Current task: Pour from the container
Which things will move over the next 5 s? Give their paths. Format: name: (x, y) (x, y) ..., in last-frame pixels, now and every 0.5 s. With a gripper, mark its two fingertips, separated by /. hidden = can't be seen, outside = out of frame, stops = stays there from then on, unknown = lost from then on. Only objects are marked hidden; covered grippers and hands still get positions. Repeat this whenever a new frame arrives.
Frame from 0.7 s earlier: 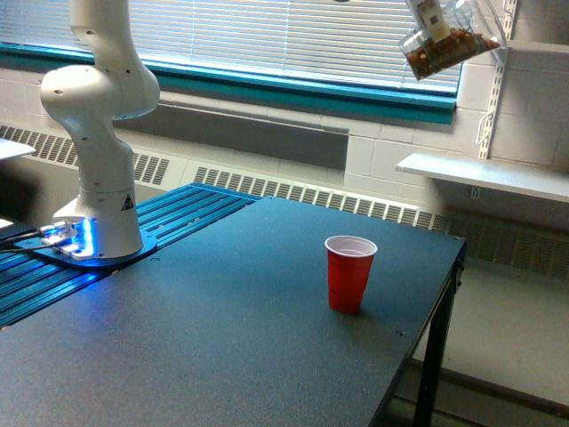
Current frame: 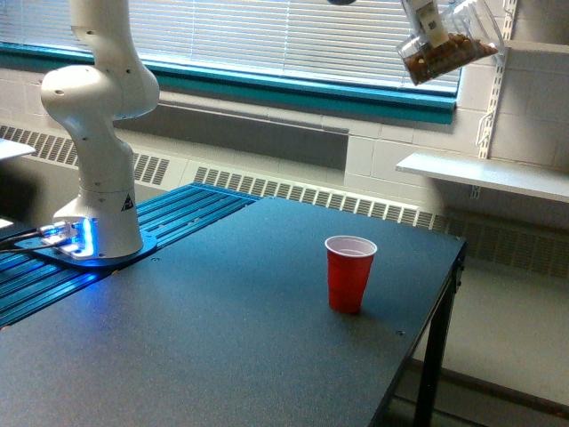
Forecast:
clear glass container: (450, 41) (433, 48) (408, 62) (376, 89) (350, 116) (329, 138) (319, 154) (316, 168) (314, 179) (312, 187) (308, 190)
gripper: (438, 51)/(438, 53) (425, 59)/(425, 60) (396, 71)/(396, 73) (366, 102)/(365, 103) (341, 124)/(340, 125) (321, 148)/(320, 149) (313, 161)/(312, 162) (310, 175)/(309, 175) (309, 186)/(308, 186) (308, 192)/(306, 192) (303, 195)/(302, 195)

